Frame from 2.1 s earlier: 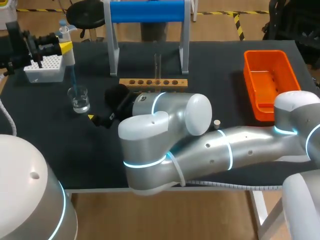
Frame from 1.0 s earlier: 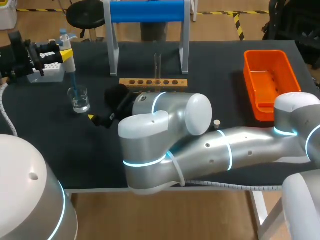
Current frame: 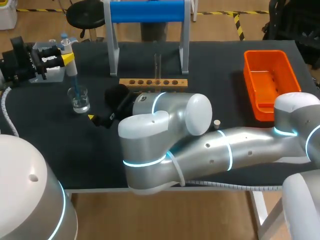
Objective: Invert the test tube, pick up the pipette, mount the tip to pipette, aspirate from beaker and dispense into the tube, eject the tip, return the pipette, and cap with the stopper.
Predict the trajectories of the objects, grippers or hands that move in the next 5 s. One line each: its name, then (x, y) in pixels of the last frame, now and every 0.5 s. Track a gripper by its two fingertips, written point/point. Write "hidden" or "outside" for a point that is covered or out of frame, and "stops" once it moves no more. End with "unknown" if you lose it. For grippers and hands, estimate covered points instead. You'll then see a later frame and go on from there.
robot's right gripper: (89, 117)/(104, 98) (89, 117)/(104, 98) (89, 117)/(104, 98) (86, 112)/(100, 91) (93, 102)/(105, 80) (96, 95)/(107, 71) (104, 88)/(111, 64) (108, 70)/(109, 46) (100, 53)/(95, 33) (85, 36)/(82, 30) (74, 29)/(74, 29)

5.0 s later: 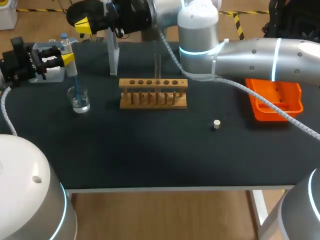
robot's right gripper: (74, 29)/(74, 29) (65, 28)/(65, 28) (57, 29)/(57, 29) (54, 31)/(54, 31) (53, 33)/(53, 33) (52, 34)/(52, 34) (54, 39)/(54, 39) (54, 41)/(54, 41) (53, 26)/(53, 24) (77, 28)/(79, 12) (122, 38)/(123, 19)

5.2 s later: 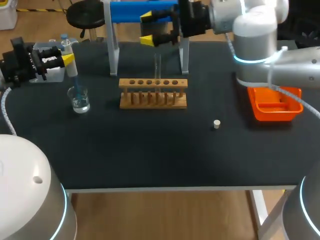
white pipette with blue tip: (70, 63) (70, 63) (70, 63) (70, 63) (70, 63) (70, 63) (70, 63) (70, 63) (70, 63) (71, 59) (72, 41)
robot's left gripper: (71, 50)/(73, 54) (71, 50)/(73, 54) (71, 50)/(73, 54) (71, 50)/(73, 54) (71, 50)/(73, 54) (71, 50)/(73, 54) (71, 50)/(73, 54) (71, 50)/(73, 54) (71, 50)/(73, 54) (71, 48)/(74, 52) (73, 26)/(76, 31)
robot's right gripper: (138, 40)/(138, 21) (156, 51)/(153, 32) (156, 60)/(153, 43) (156, 69)/(153, 53) (151, 76)/(150, 59) (146, 77)/(145, 59) stops

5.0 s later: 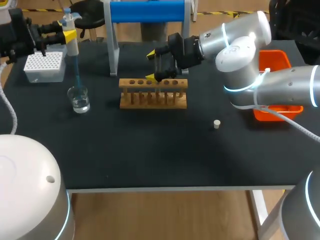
white pipette with blue tip: (72, 41) (94, 17) (119, 4) (140, 0) (148, 0) (149, 0) (149, 0) (149, 0) (149, 0) (149, 0) (152, 0)
robot's left gripper: (73, 26)/(76, 31) outside/(99, 4) outside outside outside outside outside outside outside outside outside

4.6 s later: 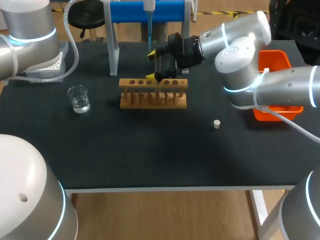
white pipette with blue tip: (149, 0) (153, 0) (155, 0) (155, 0) (154, 3) (156, 2) (158, 3) (157, 4) (156, 5) (157, 7) (157, 8)

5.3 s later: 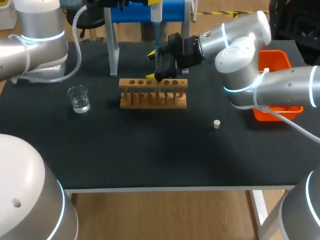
white pipette with blue tip: (157, 9) (157, 12) (159, 14) (160, 16) (160, 18) (160, 19) stops
robot's left gripper: outside outside outside/(165, 2) outside/(166, 4) (166, 1)/(166, 5) (167, 2)/(166, 6) (166, 3)/(166, 7) stops
robot's right gripper: (145, 78)/(146, 60) (145, 78)/(146, 60) (145, 78)/(146, 60) (145, 78)/(146, 60) (145, 78)/(146, 60) (145, 78)/(146, 60) (145, 78)/(146, 60) (145, 78)/(146, 60) (145, 78)/(146, 60) (149, 75)/(150, 57) (162, 70)/(163, 52)

